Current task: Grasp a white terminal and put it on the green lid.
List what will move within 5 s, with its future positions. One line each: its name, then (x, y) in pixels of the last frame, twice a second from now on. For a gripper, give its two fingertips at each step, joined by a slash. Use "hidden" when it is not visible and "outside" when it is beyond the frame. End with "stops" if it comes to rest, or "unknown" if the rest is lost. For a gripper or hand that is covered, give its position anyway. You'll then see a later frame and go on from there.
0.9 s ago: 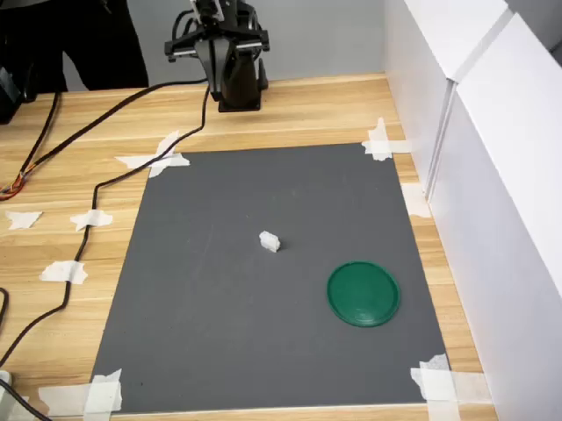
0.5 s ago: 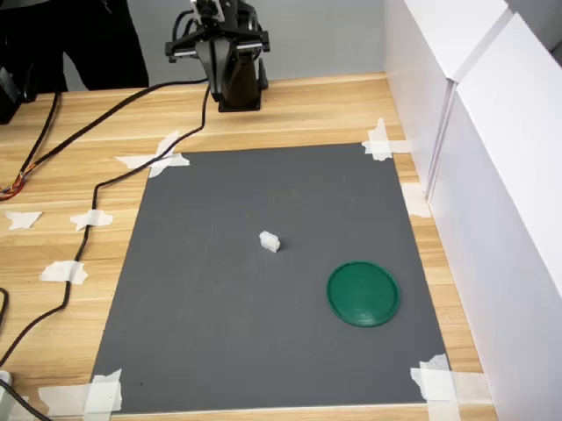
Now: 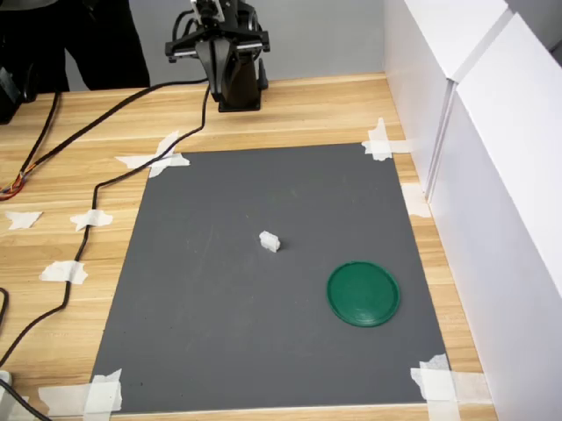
white terminal: (270, 241) (270, 241) (270, 241) (270, 241) (270, 241) (270, 241) (270, 241) (270, 241) (270, 241) (270, 242) (281, 247)
gripper: (221, 99)/(221, 99) (220, 93)/(220, 93) (232, 98)/(232, 98) (242, 125)/(213, 133) (261, 186)/(202, 200) (267, 218)/(213, 231) (268, 227)/(215, 239) (300, 219)/(248, 235) (297, 226)/(245, 240) (295, 233)/(245, 246) (278, 239)/(261, 243)

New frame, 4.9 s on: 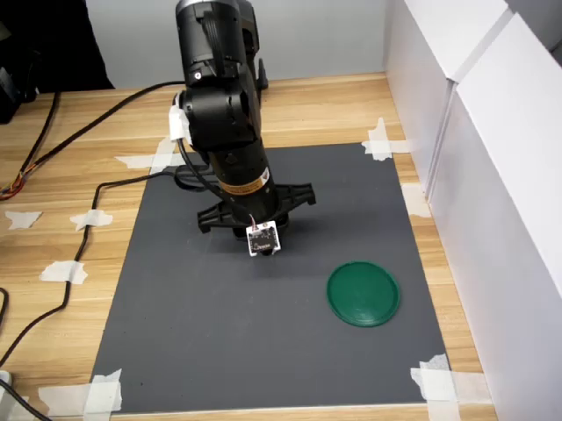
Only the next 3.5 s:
white terminal: (270, 243) (328, 262) (365, 278) (368, 283) stops
gripper: (279, 239)/(261, 243) (311, 247)/(292, 254) (369, 274)/(352, 284) (379, 271)/(346, 294) (372, 239)/(318, 264) (155, 104)/(154, 104) (197, 95)/(197, 95) (201, 102)/(201, 102)

